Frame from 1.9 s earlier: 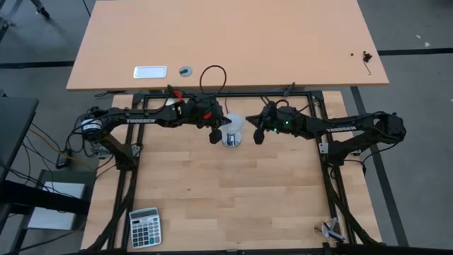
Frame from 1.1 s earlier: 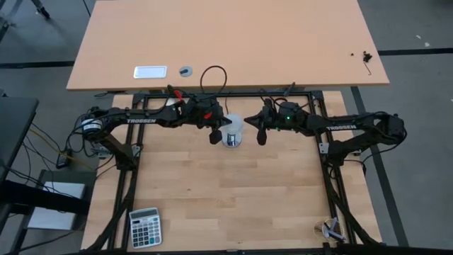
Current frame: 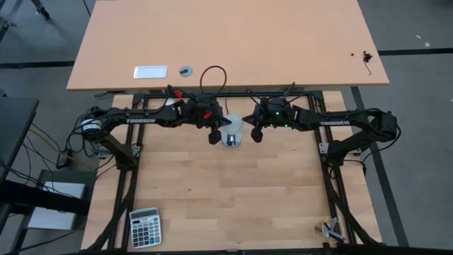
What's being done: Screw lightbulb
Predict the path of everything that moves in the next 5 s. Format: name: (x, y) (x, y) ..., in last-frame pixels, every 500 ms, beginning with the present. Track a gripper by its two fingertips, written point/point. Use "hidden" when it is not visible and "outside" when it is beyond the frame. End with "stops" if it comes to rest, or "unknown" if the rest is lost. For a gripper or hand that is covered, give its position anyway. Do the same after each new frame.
robot's left gripper: (230, 122)/(230, 122) (229, 119)/(229, 119) (229, 119)/(229, 119) (229, 119)/(229, 119) (230, 117)/(230, 117) (229, 114)/(229, 115) (226, 112)/(226, 112) (225, 116)/(225, 116) (223, 126)/(223, 126) (223, 133)/(223, 133) (217, 137)/(217, 137)
robot's right gripper: (242, 121)/(242, 120) (240, 128)/(240, 127) (240, 120)/(240, 120) (237, 130)/(237, 129) (239, 122)/(239, 121) (240, 122)/(240, 122) (239, 126)/(239, 125) (239, 128)/(239, 128) (239, 129)/(239, 129) (238, 131)/(238, 131) (239, 134)/(239, 134)

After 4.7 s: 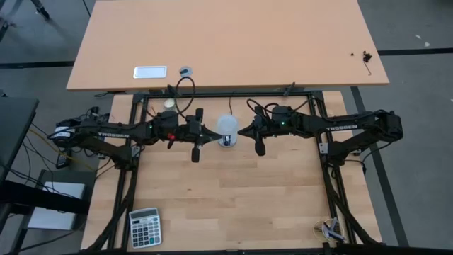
robot's left gripper: (222, 136)/(222, 136) (215, 137)/(215, 137) (214, 138)/(214, 138) (213, 140)/(213, 140) (214, 142)/(214, 142) (214, 147)/(214, 147) (209, 142)/(209, 142) (208, 136)/(208, 136) (208, 128)/(208, 128) (219, 121)/(219, 121) (226, 120)/(226, 120)

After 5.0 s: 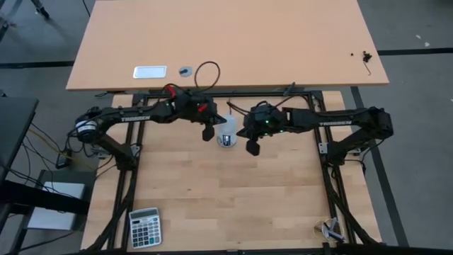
robot's right gripper: (238, 135)/(238, 134) (236, 135)/(237, 134) (236, 137)/(236, 137) (235, 134)/(235, 134) (235, 135)/(235, 135) (235, 129)/(235, 129) (240, 116)/(240, 116) (234, 128)/(235, 127) (232, 131)/(232, 131) (233, 129)/(233, 128) (237, 116)/(238, 116)

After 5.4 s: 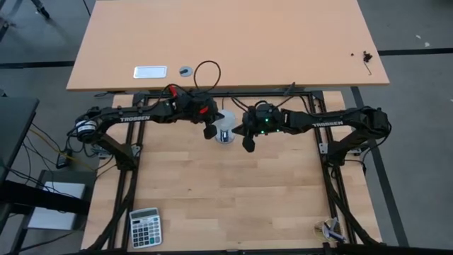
robot's right gripper: (232, 130)/(232, 130) (232, 127)/(233, 126) (237, 115)/(237, 115) (231, 130)/(231, 130) (232, 125)/(232, 125) (237, 115)/(237, 115) (229, 131)/(229, 130) (228, 129)/(228, 129) (234, 120)/(234, 120) (232, 130)/(232, 129) (231, 126)/(231, 125)

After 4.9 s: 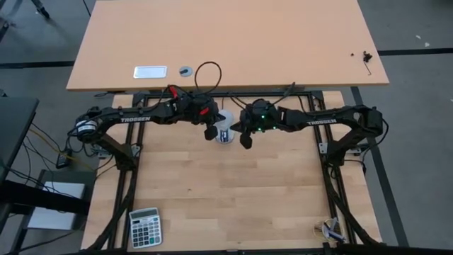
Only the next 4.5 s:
robot's right gripper: (231, 128)/(231, 127) (235, 115)/(236, 115) (230, 129)/(230, 129) (229, 131)/(229, 131) (232, 122)/(233, 121) (231, 123)/(231, 123) (230, 132)/(230, 131) (226, 134)/(226, 133) (228, 129)/(228, 129) (232, 122)/(232, 121)

